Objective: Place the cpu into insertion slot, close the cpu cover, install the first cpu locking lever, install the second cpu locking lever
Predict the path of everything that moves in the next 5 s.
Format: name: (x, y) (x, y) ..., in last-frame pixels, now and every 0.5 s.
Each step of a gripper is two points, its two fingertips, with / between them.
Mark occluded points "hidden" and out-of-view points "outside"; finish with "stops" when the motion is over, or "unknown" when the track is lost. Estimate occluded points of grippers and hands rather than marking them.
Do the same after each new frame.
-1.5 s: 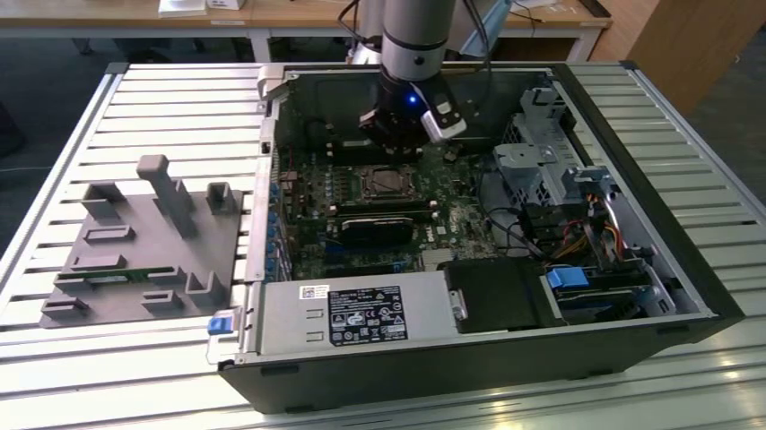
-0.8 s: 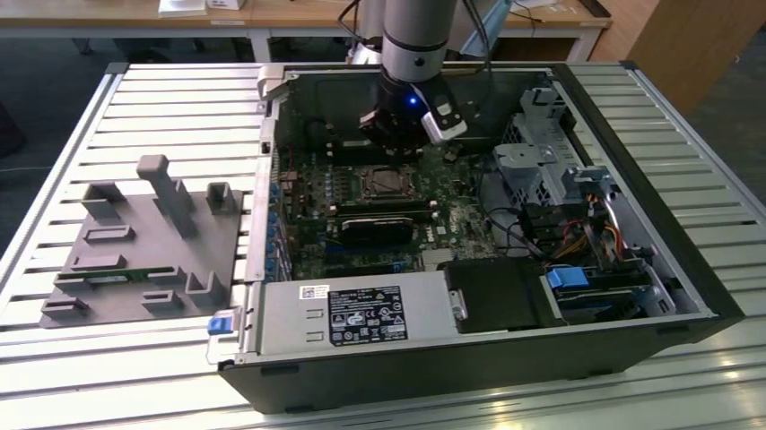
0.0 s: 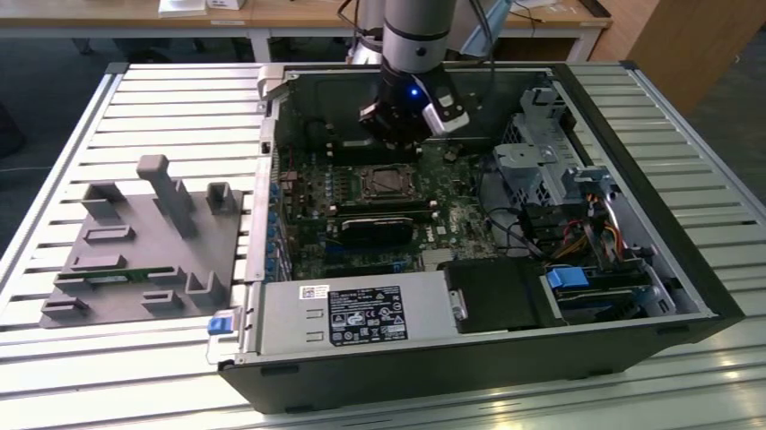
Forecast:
gripper: (396, 163)/(396, 163) (397, 156)/(397, 156) (398, 157)/(397, 157) (398, 162)/(398, 162) (400, 170)/(399, 170) (401, 178)/(400, 178) (401, 182)/(401, 182) stops

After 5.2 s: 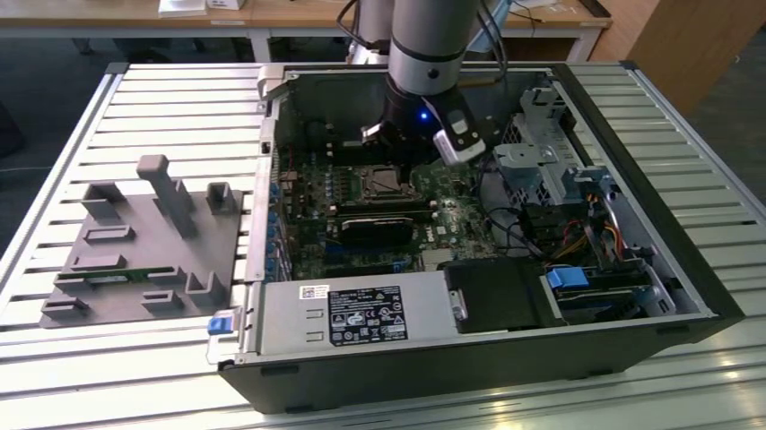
gripper: (402, 185)/(402, 185) (402, 186)/(402, 186) (402, 187)/(402, 187) (402, 189)/(401, 189) (396, 191)/(396, 191) (391, 193)/(390, 193) (383, 195)/(383, 195) (383, 196)/(382, 196) (383, 197)/(382, 197) stops

